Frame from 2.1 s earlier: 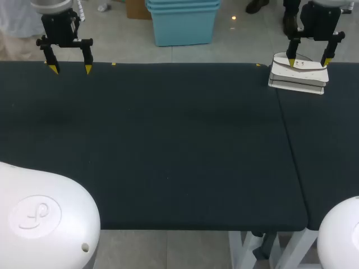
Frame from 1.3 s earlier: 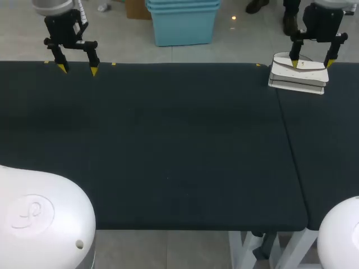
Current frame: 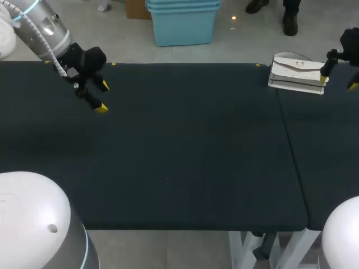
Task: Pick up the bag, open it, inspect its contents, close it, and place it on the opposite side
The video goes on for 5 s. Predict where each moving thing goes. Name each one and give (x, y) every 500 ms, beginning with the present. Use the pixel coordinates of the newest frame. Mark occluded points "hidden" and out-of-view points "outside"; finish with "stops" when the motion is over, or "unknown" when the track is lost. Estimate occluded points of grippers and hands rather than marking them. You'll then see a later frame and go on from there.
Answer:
robot's left gripper: (104, 97) (109, 101) (109, 100) (109, 100) (109, 100) (109, 100) (109, 100) (109, 100) (109, 100) (110, 102) (114, 106)
robot's right gripper: (337, 83) (339, 88) (344, 85) (341, 85) (334, 79) (329, 76) (325, 72) (321, 71) (325, 75) (342, 79) (338, 75)

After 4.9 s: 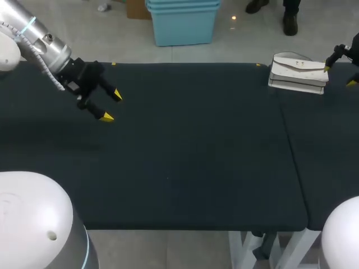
white handbag: (298, 75) (298, 75) (298, 75) (298, 75) (297, 75) (292, 76) (286, 79) (280, 82) (270, 86) (251, 91) (249, 92)
robot's right gripper: (339, 76) (334, 74) (329, 74) (325, 75) (323, 76) (320, 77) (309, 82) (307, 84) (293, 90) (277, 93) (282, 92)

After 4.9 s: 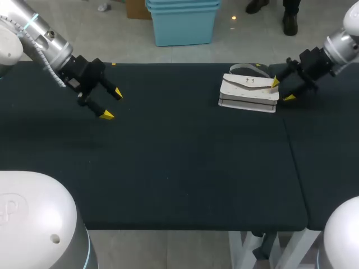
white handbag: (249, 92) (248, 92) (247, 91) (246, 91) (243, 92) (219, 97) (200, 106) (184, 114) (173, 116) (165, 116) (163, 118)
robot's right gripper: (281, 92) (282, 95) (276, 95) (271, 95) (270, 97) (249, 97) (227, 109) (212, 116) (199, 121) (192, 119) (189, 121)

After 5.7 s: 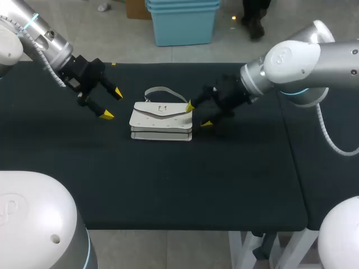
robot's left gripper: (114, 105) (114, 105) (117, 101) (122, 92) (124, 93) (132, 97) (140, 97) (143, 97) (145, 97) (146, 97) (148, 96)
robot's right gripper: (197, 117) (201, 108) (193, 99) (186, 107) (183, 116) (174, 124) (179, 129) (182, 127) (183, 125) (182, 125) (181, 128)

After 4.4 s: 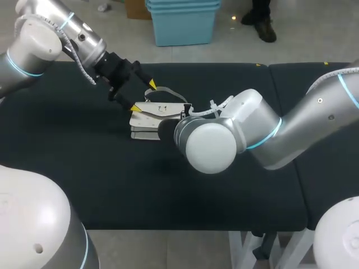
robot's left gripper: (146, 97) (148, 97) (147, 105) (146, 113) (149, 112) (150, 105) (149, 94) (148, 95) (151, 99) (153, 97) (156, 97)

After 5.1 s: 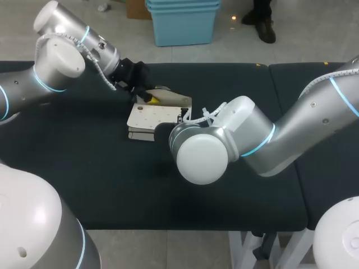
white handbag: (160, 116) (159, 115) (159, 112) (158, 109) (156, 106) (157, 104) (160, 101) (163, 99) stops
robot's left gripper: (156, 97) (157, 97) (157, 90) (156, 84) (154, 83) (157, 76) (157, 72) stops
robot's right gripper: (180, 128) (179, 129) (179, 123) (181, 113) (179, 105) (180, 96) (180, 87) (183, 83) (182, 85) (181, 93) (182, 97)

